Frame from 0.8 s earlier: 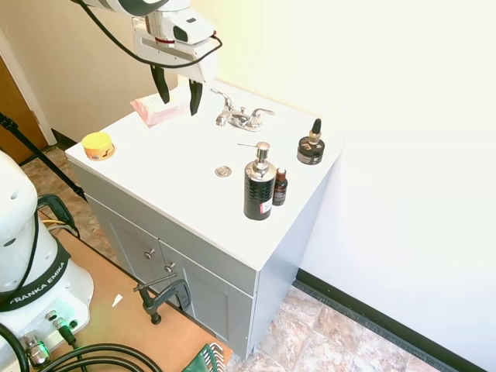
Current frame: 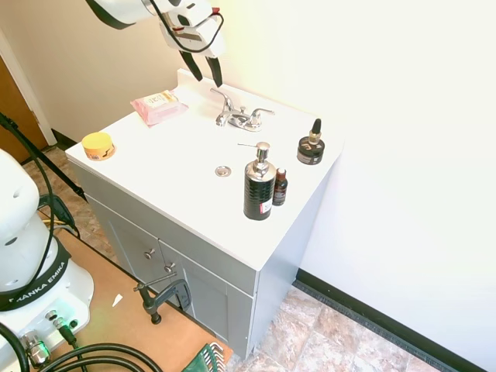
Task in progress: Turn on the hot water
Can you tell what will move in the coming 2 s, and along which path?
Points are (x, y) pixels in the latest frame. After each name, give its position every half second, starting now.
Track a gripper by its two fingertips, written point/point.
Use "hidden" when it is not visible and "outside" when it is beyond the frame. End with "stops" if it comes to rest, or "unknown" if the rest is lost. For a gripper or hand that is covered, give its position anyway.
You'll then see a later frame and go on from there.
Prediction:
white robot gripper with black fingers: (200, 81)/(219, 86) (216, 82)/(233, 87) (216, 88)/(233, 92) (213, 100)/(232, 102) (218, 104)/(236, 106)

